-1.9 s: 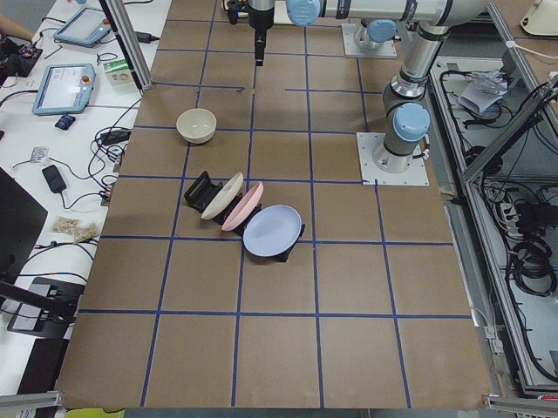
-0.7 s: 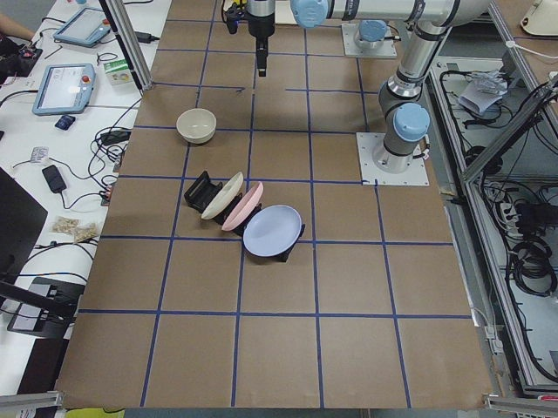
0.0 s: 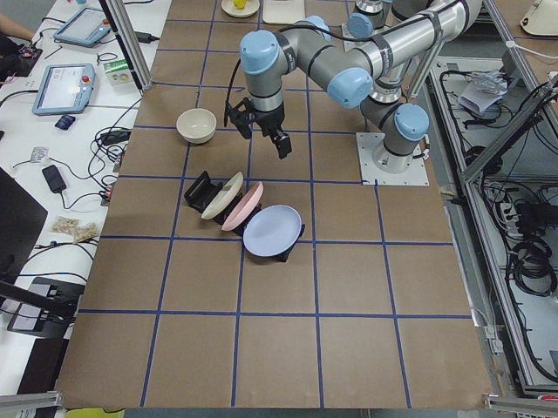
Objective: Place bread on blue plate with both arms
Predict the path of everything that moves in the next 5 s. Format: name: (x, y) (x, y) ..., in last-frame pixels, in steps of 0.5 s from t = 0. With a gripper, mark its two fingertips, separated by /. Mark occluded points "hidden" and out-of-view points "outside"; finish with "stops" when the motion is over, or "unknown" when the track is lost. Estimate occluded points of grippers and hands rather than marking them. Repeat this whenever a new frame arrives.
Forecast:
blue plate: (272, 231) (272, 231) (272, 231) (272, 231) (272, 231) (272, 231) (272, 231) (272, 231) (274, 226) (276, 221) (276, 181)
robot's left gripper: (283, 156)/(268, 136) (298, 214)/(277, 197) (296, 241)/(275, 224) (295, 249)/(276, 231) (297, 254)/(281, 235) (297, 255)/(282, 238) (292, 252)/(285, 244) (288, 248)/(286, 245) (288, 245)/(288, 245) (291, 239)/(291, 239) (312, 208)/(312, 208)

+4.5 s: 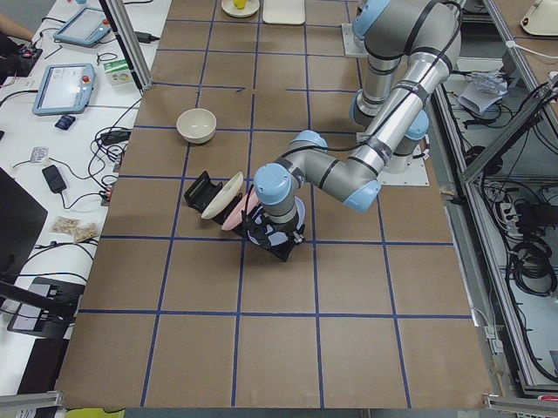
blue plate: (276, 221) (276, 179) (275, 137) (263, 101) (253, 84) (258, 83) (262, 82) stops
yellow ridged bread: hidden hidden hidden hidden hidden hidden (259, 24) (260, 41) (260, 59) (262, 71) (264, 76)
robot's left gripper: (291, 238)/(291, 238) (314, 205)/(314, 205) (311, 157)/(311, 157) (262, 111)/(262, 111) (263, 92)/(263, 92) (269, 90)/(269, 90) (261, 99)/(260, 91) (258, 109)/(256, 91) (265, 92)/(265, 76) (261, 71)/(263, 54) (267, 60)/(271, 44)
robot's right gripper: outside outside outside outside (270, 0)/outside (268, 11)/(268, 10) (265, 28)/(265, 26) (263, 48)/(263, 46) (264, 68)/(264, 67) (268, 77)/(268, 76) (270, 82)/(270, 80)

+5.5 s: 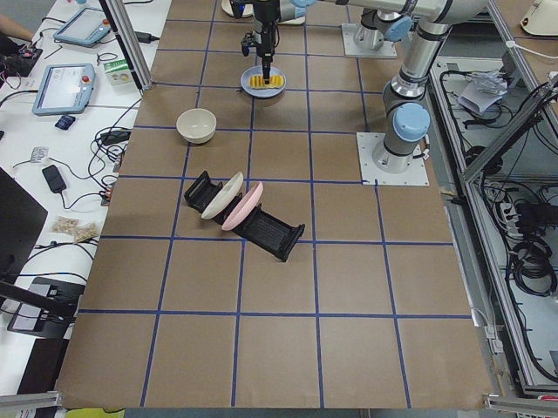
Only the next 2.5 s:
robot's left gripper: (270, 63)/(273, 47) (263, 63)/(266, 47) (256, 65)/(259, 49) stops
robot's right gripper: (268, 85)/(268, 75) (264, 62)/(265, 50) (266, 23)/(269, 11) (273, 1)/outside outside outside

